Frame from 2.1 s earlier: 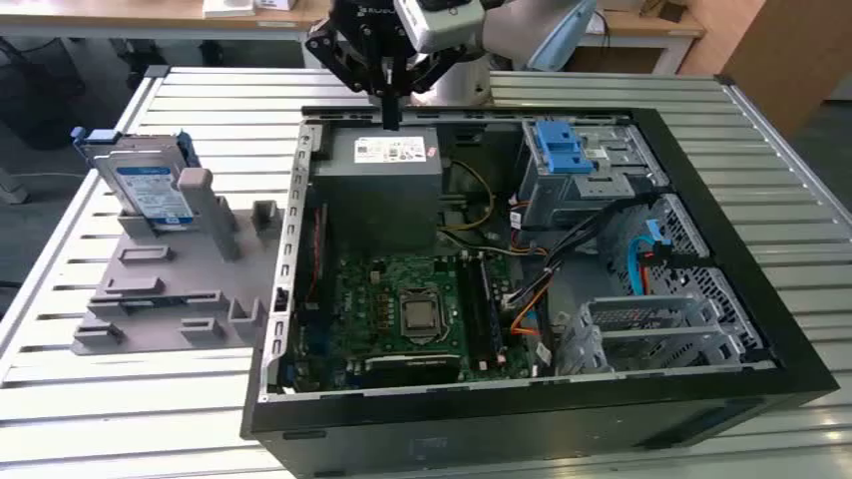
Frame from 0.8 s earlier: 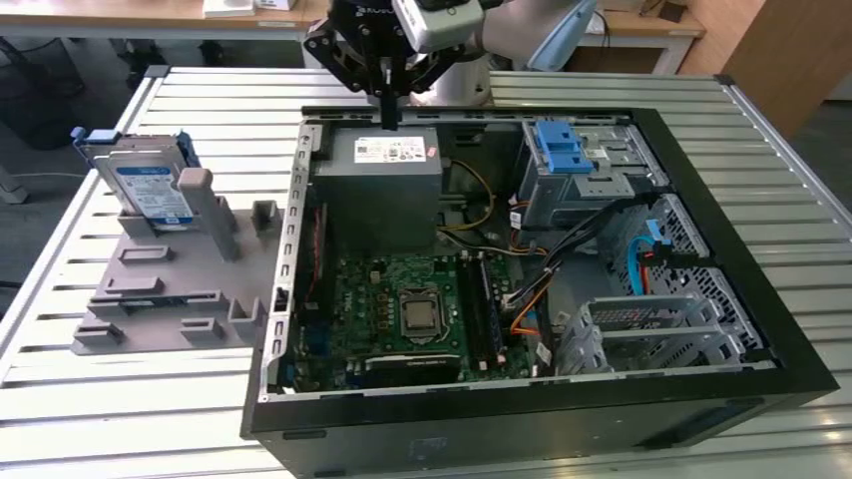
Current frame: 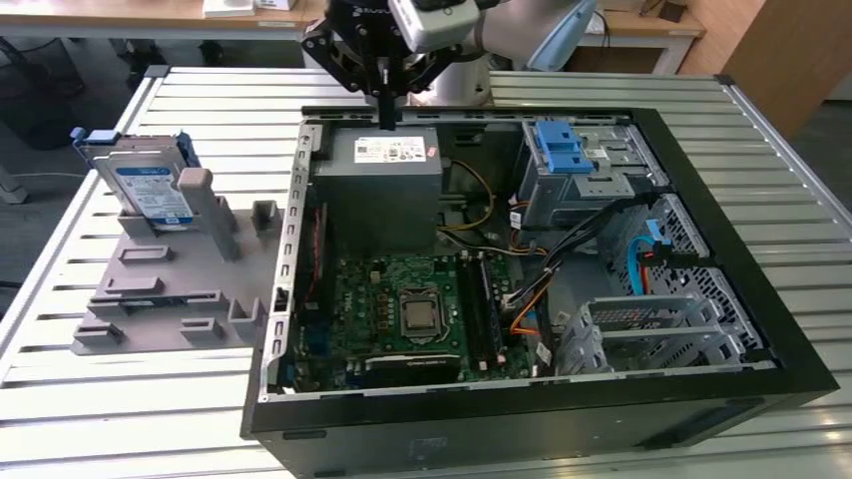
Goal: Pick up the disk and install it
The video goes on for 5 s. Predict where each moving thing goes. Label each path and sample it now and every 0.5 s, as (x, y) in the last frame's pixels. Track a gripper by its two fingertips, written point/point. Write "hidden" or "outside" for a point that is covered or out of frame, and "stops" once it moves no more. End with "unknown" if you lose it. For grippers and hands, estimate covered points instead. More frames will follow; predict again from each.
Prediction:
gripper: (389, 126)/(388, 126) (387, 126)/(386, 126) (386, 126)/(385, 126) (385, 126)/(384, 126) (382, 126)/(382, 126) (380, 126)/(379, 126) (377, 126)/(377, 126) (374, 126)/(374, 126) (372, 127)/(371, 127) (368, 127)/(367, 127) (364, 127)/(364, 127)

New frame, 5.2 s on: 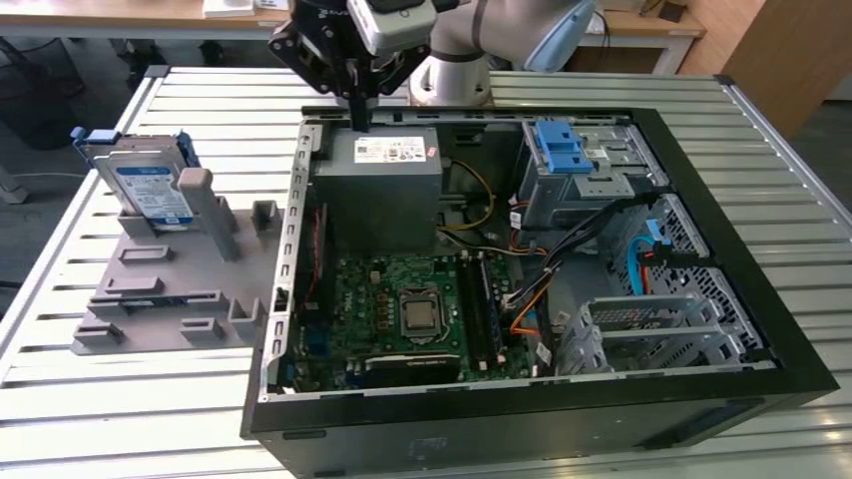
gripper: (363, 127)/(362, 127) (360, 128)/(359, 128) (357, 128)/(356, 128) (353, 128)/(352, 128) (347, 128)/(346, 128) (341, 128)/(340, 127) (334, 127)/(333, 127) (325, 125)/(325, 125) (316, 124)/(315, 124) (307, 122)/(306, 122) (296, 121)/(296, 120)

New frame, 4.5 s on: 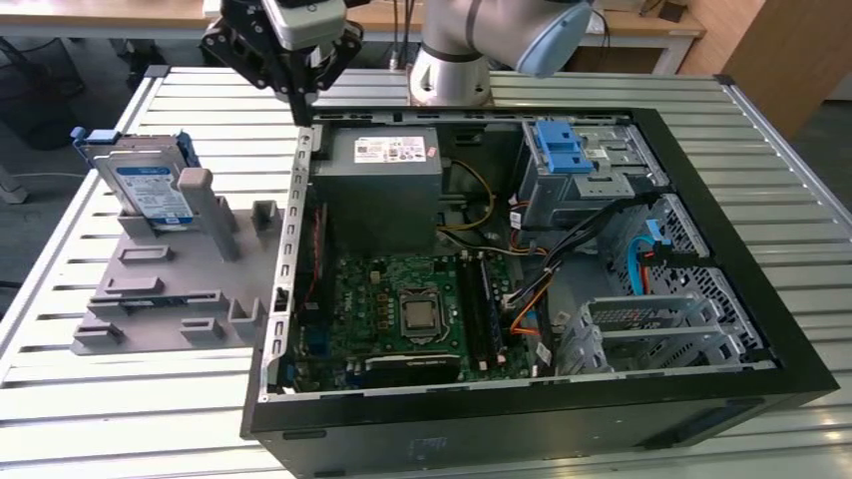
gripper: (307, 122)/(306, 122) (296, 121)/(296, 120) (287, 119)/(287, 119) (279, 118)/(278, 118) (269, 117)/(269, 117) (259, 116)/(258, 116) (247, 118)/(246, 118) (234, 118)/(233, 118) (218, 118)/(218, 118) (200, 117)/(200, 117) (198, 117)/(197, 117)

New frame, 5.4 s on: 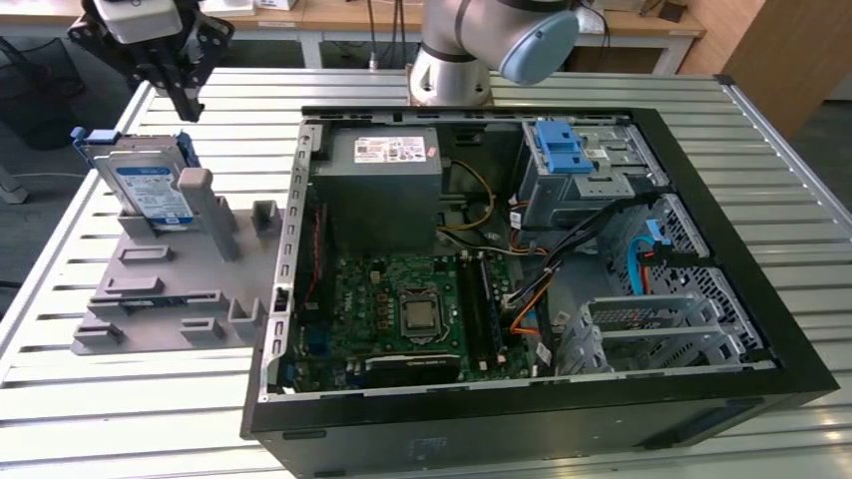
gripper: (193, 117)/(193, 117) (178, 116)/(178, 116) (160, 115)/(160, 115) (143, 113)/(142, 113) (128, 113)/(127, 113) (113, 111)/(112, 111) (102, 110)/(101, 110) (96, 110)/(95, 110) stops

